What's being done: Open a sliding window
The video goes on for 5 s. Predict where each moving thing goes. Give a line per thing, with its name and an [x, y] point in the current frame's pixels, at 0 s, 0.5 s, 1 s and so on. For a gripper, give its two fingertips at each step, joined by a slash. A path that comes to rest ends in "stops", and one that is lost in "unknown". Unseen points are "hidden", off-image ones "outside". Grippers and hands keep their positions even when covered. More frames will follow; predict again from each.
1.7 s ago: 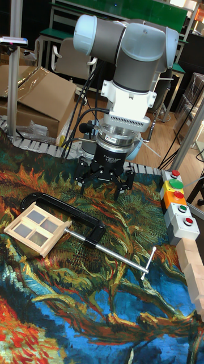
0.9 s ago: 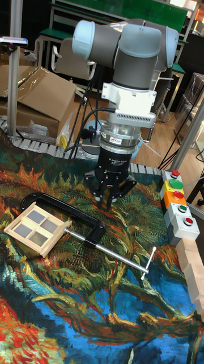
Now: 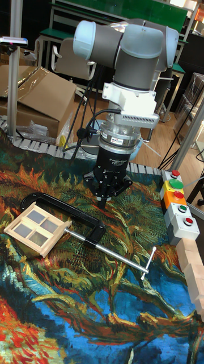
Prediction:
black two-finger gripper: [100, 209]/[103, 209] [93, 209]/[96, 210] [86, 210]/[89, 210] [81, 214]/[84, 215] [76, 219]/[79, 220] [66, 224]/[69, 226] [56, 226]/[59, 227] [48, 227]/[51, 229] [42, 227]/[45, 228] [40, 228]/[42, 229] [40, 230]/[42, 232]

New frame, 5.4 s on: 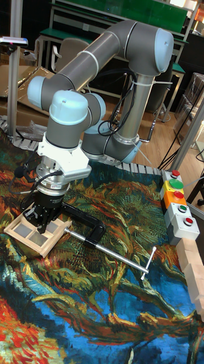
black two-finger gripper: [40, 232]/[42, 234] [40, 233]/[43, 235] [41, 234]/[43, 236] [38, 235]/[41, 237] [37, 236]/[39, 237] [38, 235]/[40, 237] [37, 236]/[40, 237] [37, 237]/[40, 238] [37, 237]/[40, 238] stops

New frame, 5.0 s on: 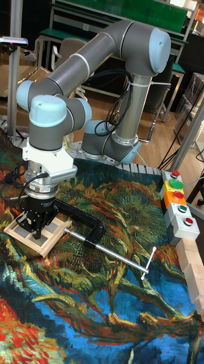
black two-finger gripper: [36, 238]/[38, 239] [35, 238]/[38, 239] [34, 237]/[37, 238] [34, 237]/[36, 238] [33, 236]/[35, 237] [31, 234]/[34, 236] [30, 233]/[32, 234] [28, 231]/[31, 232] [29, 230]/[31, 231] [30, 230]/[32, 231] [31, 229]/[33, 231]

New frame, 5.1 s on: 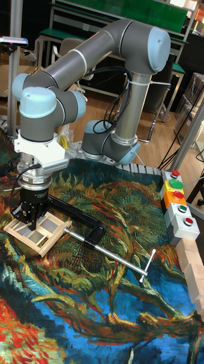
black two-finger gripper: [31, 229]/[33, 231] [34, 232]/[36, 233] [37, 234]/[39, 235] [39, 236]/[42, 238] [40, 237]/[42, 238] [40, 238]/[43, 239] [40, 238]/[42, 239] [39, 238]/[41, 239] [38, 238]/[40, 239] [37, 238]/[39, 239] [35, 236]/[38, 237]

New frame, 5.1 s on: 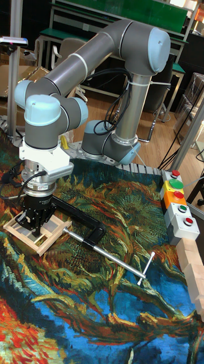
black two-finger gripper: [35, 236]/[38, 237] [33, 234]/[35, 235] [31, 231]/[34, 233] [31, 230]/[33, 232] [35, 234]/[38, 235] [40, 237]/[43, 238] [42, 239]/[45, 240] [41, 239]/[44, 241] stops

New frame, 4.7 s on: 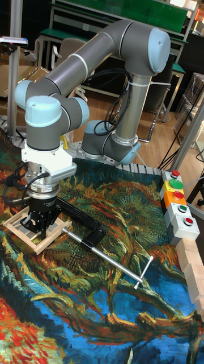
small wooden sliding window: [36, 225] [36, 225] [35, 224] [35, 223] [35, 222] [35, 221] [35, 220] [35, 219] [35, 219] [34, 219] [34, 217]
black two-finger gripper: [41, 239]/[43, 240] [40, 238]/[42, 239] [39, 237]/[41, 239] [38, 236]/[40, 238] [37, 235]/[40, 236] [36, 234]/[39, 235] [35, 232]/[38, 233] [35, 231]/[38, 232] [36, 233]/[39, 234] [36, 232]/[39, 234] [34, 231]/[36, 232]

